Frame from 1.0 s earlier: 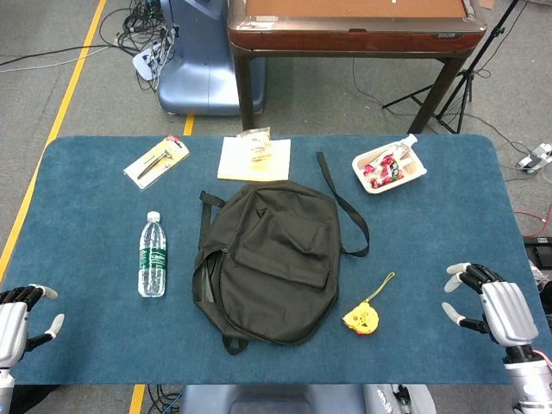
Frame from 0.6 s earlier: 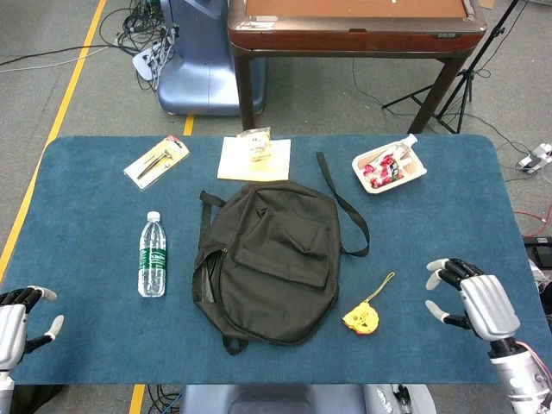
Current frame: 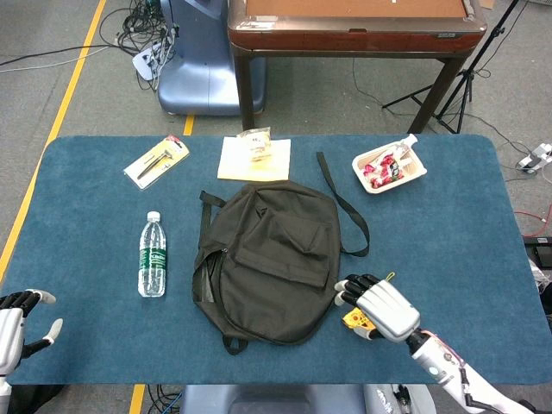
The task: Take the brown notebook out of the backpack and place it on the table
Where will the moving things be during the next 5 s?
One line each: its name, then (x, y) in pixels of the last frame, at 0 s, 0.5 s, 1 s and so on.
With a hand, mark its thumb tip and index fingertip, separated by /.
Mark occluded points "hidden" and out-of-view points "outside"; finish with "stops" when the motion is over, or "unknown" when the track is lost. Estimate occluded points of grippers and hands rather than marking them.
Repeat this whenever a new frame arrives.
left robot hand: (60, 321)/(54, 301) (54, 324)/(47, 304) (57, 323)/(51, 304) (55, 325)/(48, 305) (55, 327)/(48, 307) (58, 326)/(51, 307) (83, 312)/(79, 293) (152, 305)/(152, 290) (207, 309)/(214, 294) (219, 306)/(236, 288) (223, 304)/(245, 284)
right robot hand: (354, 329)/(337, 302) (343, 316)/(309, 273) (347, 300)/(313, 260) (330, 308)/(292, 269) (316, 315)/(281, 284) (308, 306)/(291, 290) (307, 288)/(295, 270) (306, 262)/(301, 246) (307, 260)/(305, 243) stops

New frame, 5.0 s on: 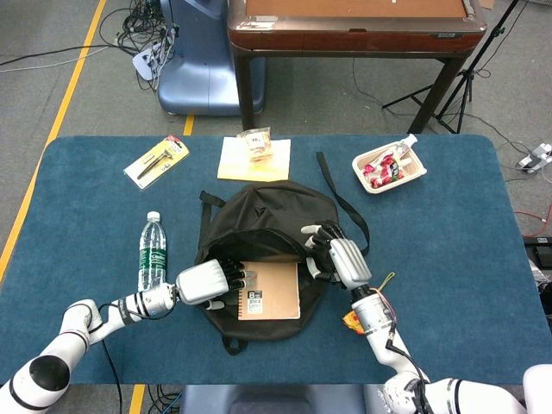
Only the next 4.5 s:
brown spiral notebook: (268, 289) (268, 289) (269, 289) (278, 284) (274, 287) (251, 305) (204, 281) (182, 244) (198, 222) (207, 213)
left robot hand: (223, 304)/(245, 284) (229, 299)/(262, 279) (238, 299)/(272, 276) (248, 296)/(272, 275) (247, 290)/(260, 278) (230, 285)/(241, 278) (173, 262)/(188, 254) (159, 226)/(166, 214) (165, 210)/(170, 175) (137, 216)/(133, 170)
right robot hand: (309, 260)/(307, 244) (306, 261)/(304, 247) (304, 261)/(301, 247) (305, 258)/(303, 243) (309, 254)/(308, 238) (313, 253)/(311, 237) (312, 280)/(302, 272) (325, 314)/(303, 260) (354, 293)/(346, 233) (389, 279)/(389, 219)

